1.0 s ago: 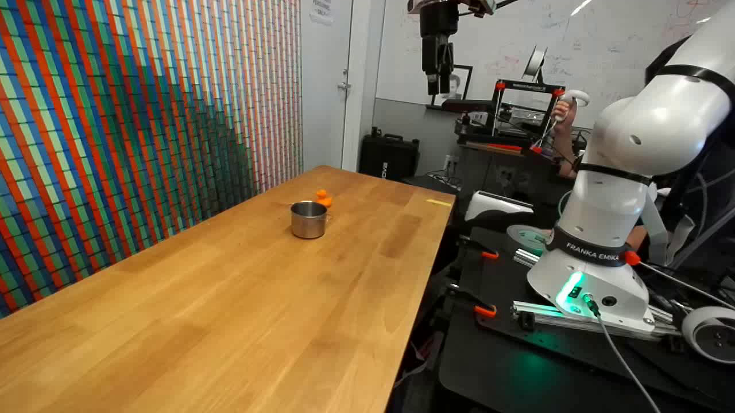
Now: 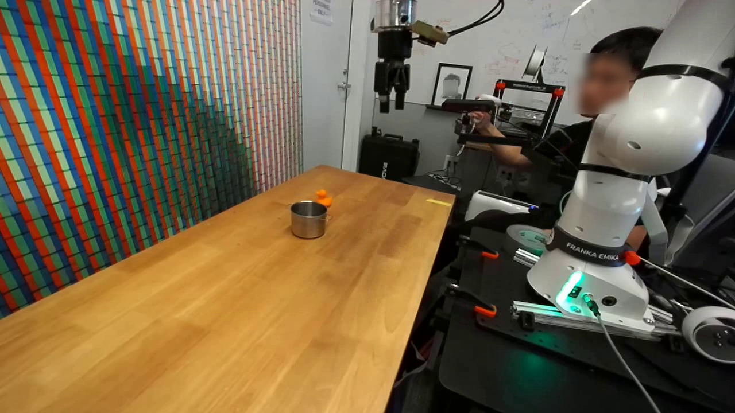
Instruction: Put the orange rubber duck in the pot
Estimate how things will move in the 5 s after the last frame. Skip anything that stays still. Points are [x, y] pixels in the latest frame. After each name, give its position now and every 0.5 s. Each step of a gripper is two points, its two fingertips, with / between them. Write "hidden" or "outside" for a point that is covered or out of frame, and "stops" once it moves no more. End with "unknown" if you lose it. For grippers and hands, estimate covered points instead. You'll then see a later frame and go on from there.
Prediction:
orange rubber duck: [324, 200] [324, 200] [324, 200] [324, 200] [324, 200] [324, 200] [324, 200] [325, 199] [319, 191] [312, 185] [308, 218]
gripper: [399, 109]/[386, 113] [358, 142]/[345, 147] [350, 160]/[340, 166] [343, 165]/[339, 175] [336, 179]/[333, 190] [328, 190]/[323, 203] [327, 202]/[321, 212] [327, 207]/[324, 213] [325, 196]/[321, 201] [318, 188]/[314, 191] [321, 188]/[313, 193]

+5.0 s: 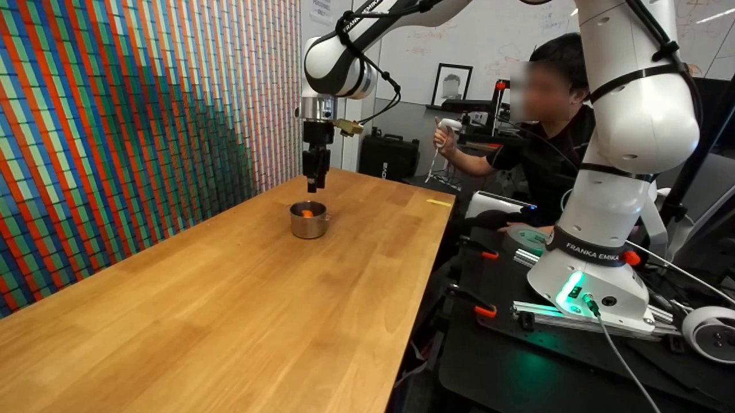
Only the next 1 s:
gripper: [321, 188]/[313, 193] [324, 180]/[314, 186] [343, 136]/[336, 140]

